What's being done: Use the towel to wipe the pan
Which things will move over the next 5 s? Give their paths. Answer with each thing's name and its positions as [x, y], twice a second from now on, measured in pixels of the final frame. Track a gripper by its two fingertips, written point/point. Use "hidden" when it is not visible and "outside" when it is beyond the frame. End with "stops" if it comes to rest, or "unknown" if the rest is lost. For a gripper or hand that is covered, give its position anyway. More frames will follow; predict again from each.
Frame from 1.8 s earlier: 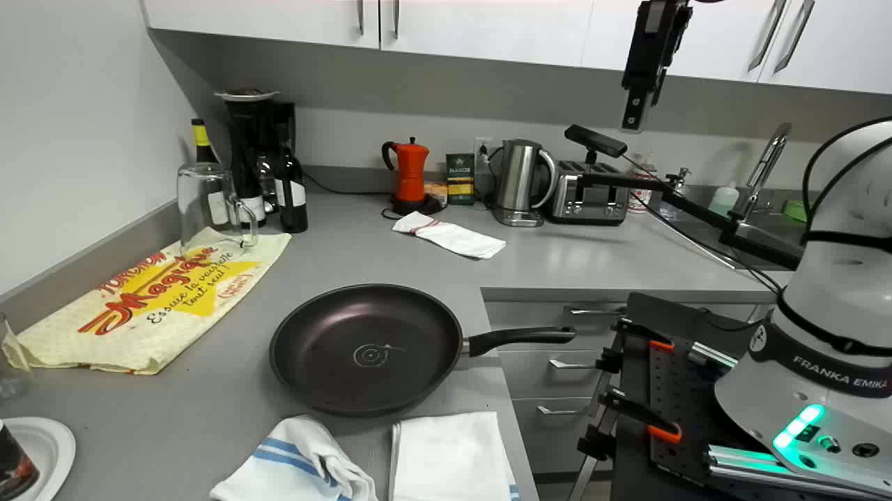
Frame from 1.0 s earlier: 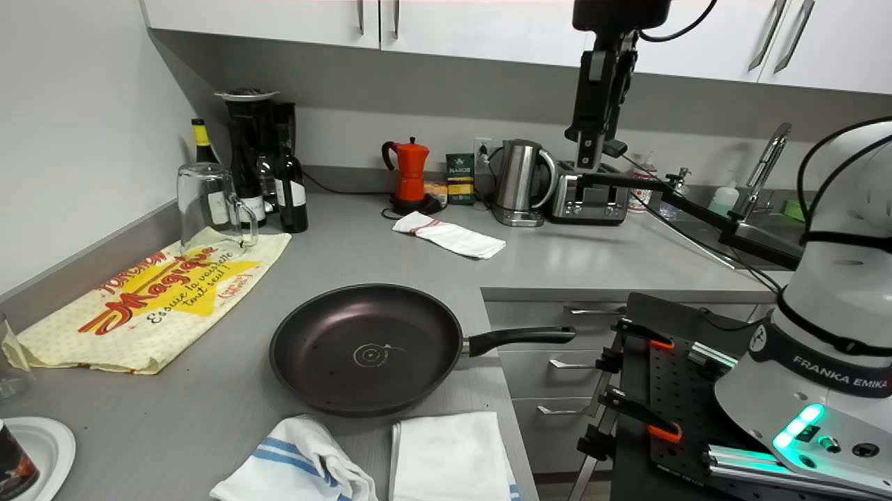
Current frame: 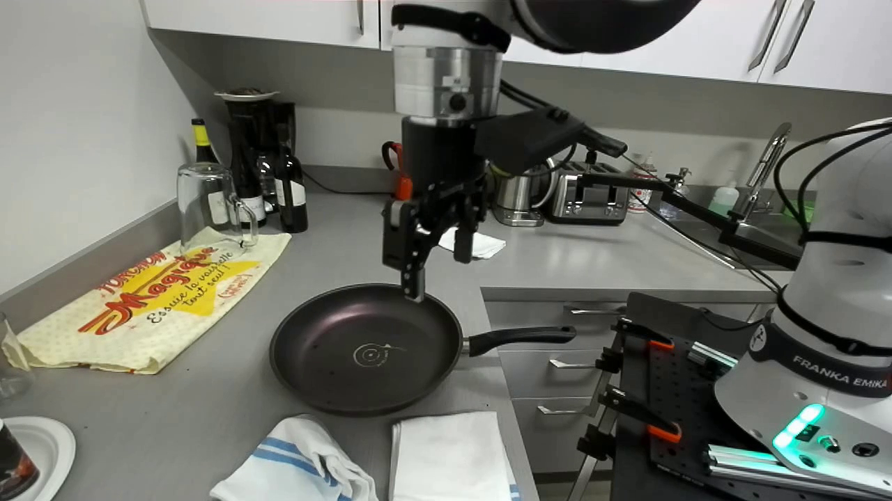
white towel with blue stripes: [297, 470] [297, 470] [297, 470] [297, 470] [297, 470] [297, 470] [297, 474] [297, 478] [320, 476] [358, 451] [374, 323]
black robot gripper: [415, 299]/[463, 262] [334, 378]/[396, 328] [313, 424]/[375, 373] [296, 468]/[357, 416] [283, 500]/[343, 448] [284, 500]/[340, 448] [290, 500]/[329, 463] [296, 499]/[316, 478] [319, 476]/[330, 465] [355, 420]/[363, 409] [364, 291]/[371, 281]

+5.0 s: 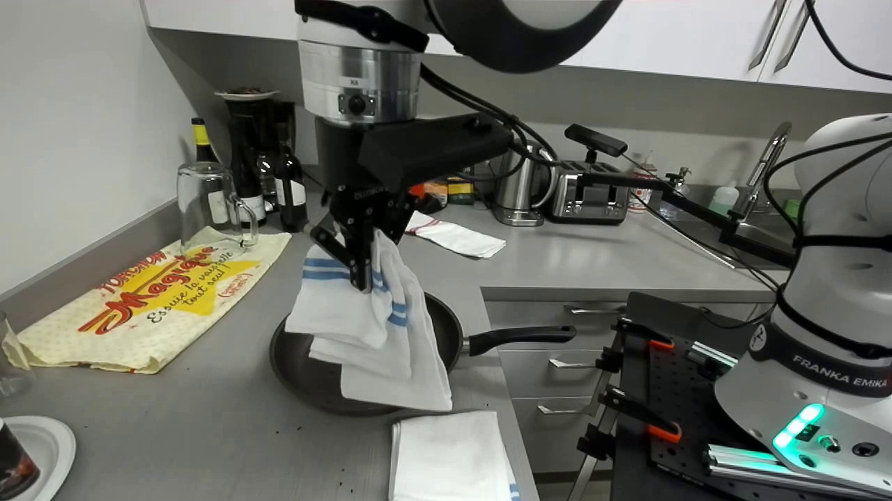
white towel with blue stripes: [374, 323] [397, 293] [387, 324] [396, 348] [404, 372] [411, 390] [411, 384] [409, 374] [407, 363] [390, 337] [375, 315]
black robot gripper: [364, 291]/[371, 281] [387, 267]/[394, 258] [375, 299]/[382, 291] [387, 332]/[394, 324] [401, 368]/[408, 359] [417, 394]/[424, 385] [419, 387]/[426, 378] [417, 375]/[424, 367] [414, 363]/[421, 355] [395, 337]/[402, 329] [381, 317]/[387, 308]

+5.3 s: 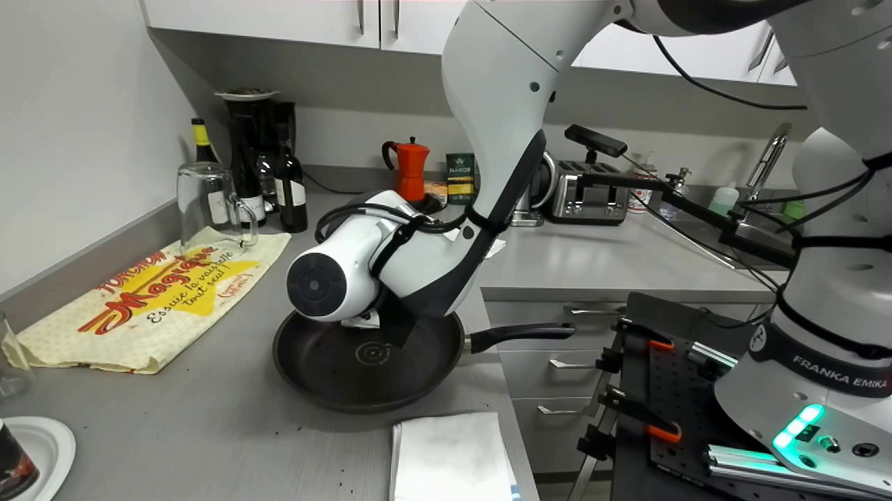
white towel with blue stripes: [371, 306] [356, 302] [341, 337] hidden hidden [296, 481] [308, 470] [302, 472] [304, 471] [315, 469] [315, 469]
black robot gripper: [376, 309]/[383, 301] [355, 295]/[362, 286] [304, 361]/[315, 354] [226, 500]/[243, 500] [242, 500]/[257, 500] [276, 477]/[289, 464] [295, 452]/[306, 441] [289, 456]/[304, 443] [274, 462]/[312, 432] [274, 465]/[332, 418] [286, 466]/[339, 416]

